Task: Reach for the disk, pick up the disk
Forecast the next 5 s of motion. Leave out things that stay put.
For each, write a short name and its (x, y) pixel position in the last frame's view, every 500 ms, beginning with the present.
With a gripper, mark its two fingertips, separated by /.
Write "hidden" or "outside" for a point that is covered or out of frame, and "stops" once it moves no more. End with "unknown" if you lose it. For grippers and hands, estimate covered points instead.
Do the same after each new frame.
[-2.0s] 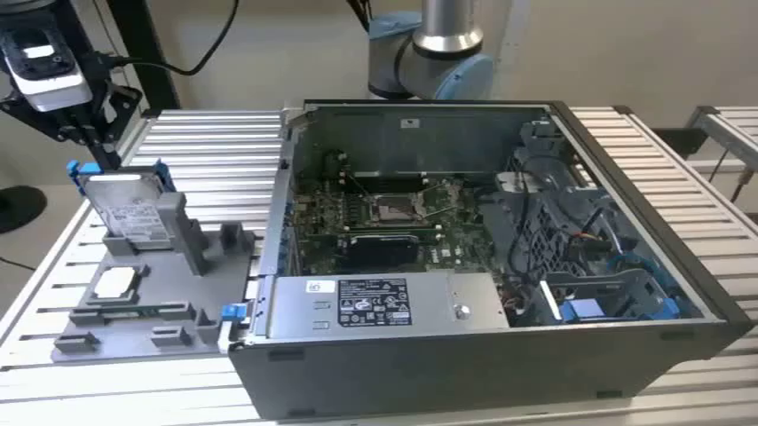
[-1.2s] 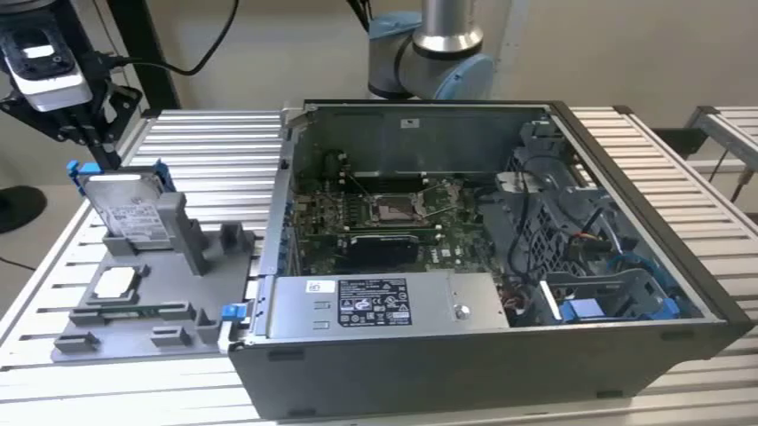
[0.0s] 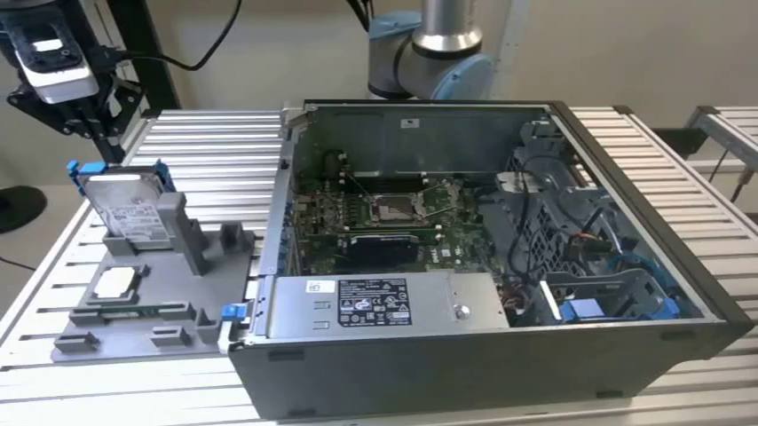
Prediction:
black two-finger gripper: (112, 161)/(118, 160) (108, 159)/(114, 157) (100, 159)/(106, 157) (92, 159)/(98, 157) (85, 158)/(91, 157) stops

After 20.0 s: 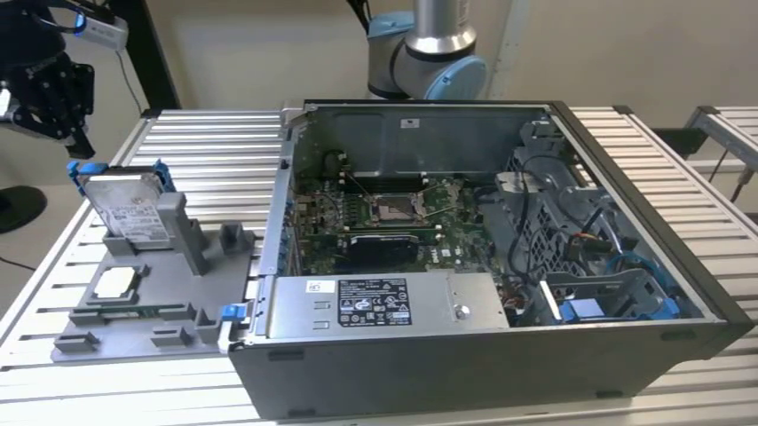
black two-finger gripper: (82, 157)/(85, 154) (76, 163)/(91, 149) (73, 165)/(94, 147) (71, 166)/(96, 145) (70, 168)/(98, 145) (73, 172)/(100, 149) (75, 176)/(101, 152) (77, 179)/(103, 155) (78, 181)/(104, 157) stops

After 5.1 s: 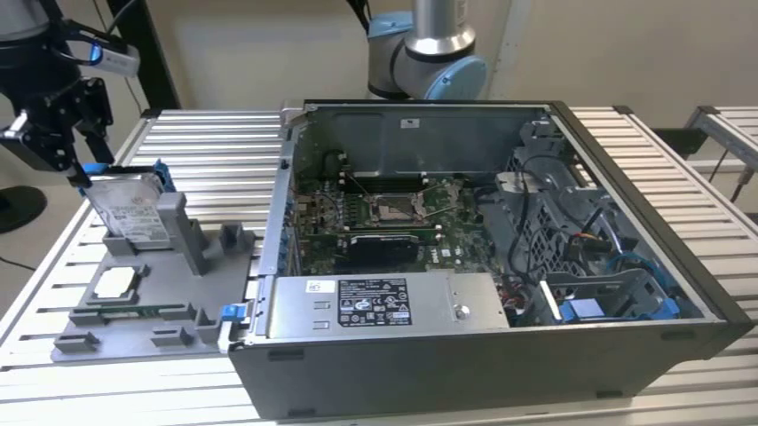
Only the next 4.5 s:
black two-finger gripper: (82, 186)/(107, 162) (83, 187)/(108, 164) (84, 189)/(109, 166) (85, 192)/(110, 168) (86, 193)/(111, 169) (87, 194)/(112, 170) (87, 195)/(112, 171) (90, 197)/(113, 173) (91, 201)/(116, 177) (94, 205)/(118, 180)

